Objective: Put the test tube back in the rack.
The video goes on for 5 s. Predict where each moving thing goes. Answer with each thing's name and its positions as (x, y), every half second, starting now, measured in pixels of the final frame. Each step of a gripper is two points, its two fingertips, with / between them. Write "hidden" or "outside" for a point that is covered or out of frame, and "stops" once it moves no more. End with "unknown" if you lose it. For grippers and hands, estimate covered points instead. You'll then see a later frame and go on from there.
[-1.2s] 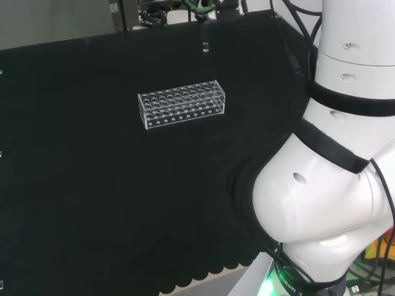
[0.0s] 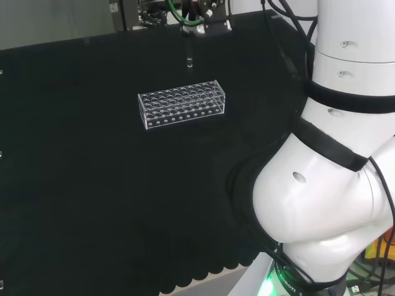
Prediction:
clear glass test tube: (189, 51) (189, 58) (188, 65) (188, 70) (189, 73) (189, 73) (190, 72) (190, 74) (190, 76) (189, 80) (189, 83)
robot gripper: (185, 36)/(191, 35) (185, 43)/(191, 41) (185, 49)/(191, 47) (185, 54)/(191, 52) (186, 58)/(192, 56) (186, 57)/(192, 55) (186, 57)/(193, 55) (186, 59)/(193, 57) (186, 61)/(192, 60) (186, 67)/(192, 65) (185, 71)/(192, 69)

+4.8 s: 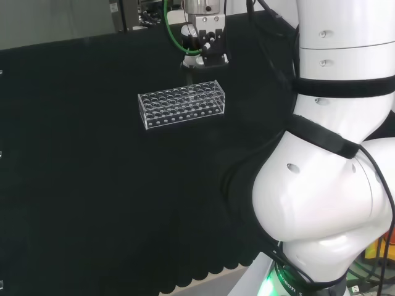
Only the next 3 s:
robot gripper: (185, 70)/(191, 68) (186, 72)/(192, 70) (185, 77)/(192, 75) (184, 81)/(193, 79) (183, 79)/(194, 77) (182, 68)/(197, 66) (182, 56)/(200, 54)

